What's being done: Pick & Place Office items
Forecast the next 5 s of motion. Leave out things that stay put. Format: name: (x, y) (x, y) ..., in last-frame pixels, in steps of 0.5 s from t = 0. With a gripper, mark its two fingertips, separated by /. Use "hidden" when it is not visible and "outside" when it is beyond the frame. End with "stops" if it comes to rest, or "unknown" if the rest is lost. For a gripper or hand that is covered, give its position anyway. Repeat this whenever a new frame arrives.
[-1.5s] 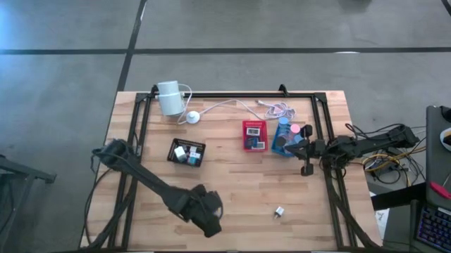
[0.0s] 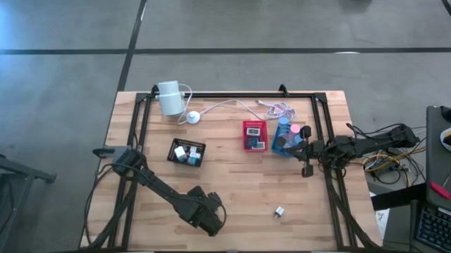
small dark blue box: hidden hidden hidden hidden (195, 160) (193, 160) (192, 159) (201, 147) (231, 139) hidden hidden
robot's left gripper: (207, 201)/(215, 215) (209, 204)/(214, 214) (209, 205)/(212, 212) (215, 196)/(216, 204) (202, 166)/(203, 175) (194, 153)/(195, 161) (194, 156)/(194, 163) (199, 147)/(200, 154) (229, 132)/(231, 140) (260, 132)/(262, 139) (260, 134)/(262, 140)
robot's right gripper: (283, 150)/(283, 150) (283, 151)/(283, 151) (283, 151)/(283, 151) (283, 152)/(283, 152) (288, 163)/(288, 163) (295, 171)/(295, 171) (289, 169)/(289, 169) (288, 167)/(288, 167) (284, 157)/(284, 157) stops

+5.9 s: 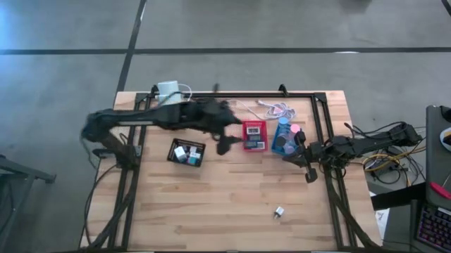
robot's left gripper: (247, 124)/(249, 141) (200, 135)/(200, 135) (186, 137)/(186, 137) (183, 141)/(183, 141) stops
robot's right gripper: (283, 159)/(283, 159) (283, 160)/(283, 160) (283, 159)/(283, 159) (283, 159)/(282, 159) (278, 163)/(278, 163) (273, 159)/(273, 159) (275, 187)/(275, 187) (279, 221)/(275, 213) (283, 223)/(275, 209) (283, 220)/(276, 208) (282, 218)/(277, 208)

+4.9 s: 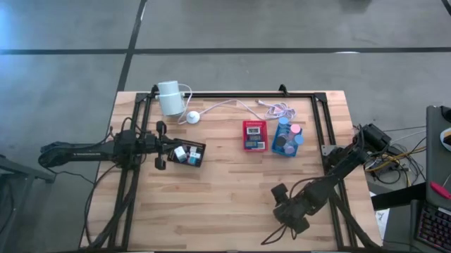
white charger plug: hidden hidden hidden hidden (281, 168) (285, 160) (285, 156) (258, 152) (226, 151) (203, 151) (200, 150)
robot's right gripper: (282, 218)/(277, 208) (282, 219)/(277, 209) (279, 216)/(277, 210) (273, 203)/(271, 198) (283, 173)/(282, 167) (286, 161)/(285, 156) (286, 160)/(285, 155) (271, 155)/(271, 150) (222, 151)/(222, 146) (199, 152)/(199, 147) (198, 153)/(199, 145)

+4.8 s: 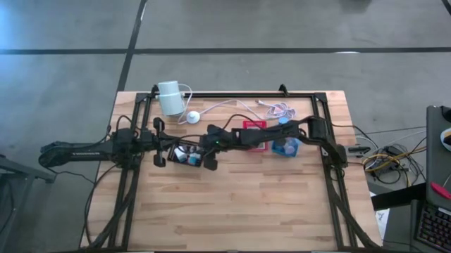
robot's right gripper: (197, 152)/(197, 147) (198, 152)/(199, 143) (241, 140)/(241, 137) (290, 134)/(290, 134) (293, 139)/(293, 139) (288, 140)/(288, 140) stops

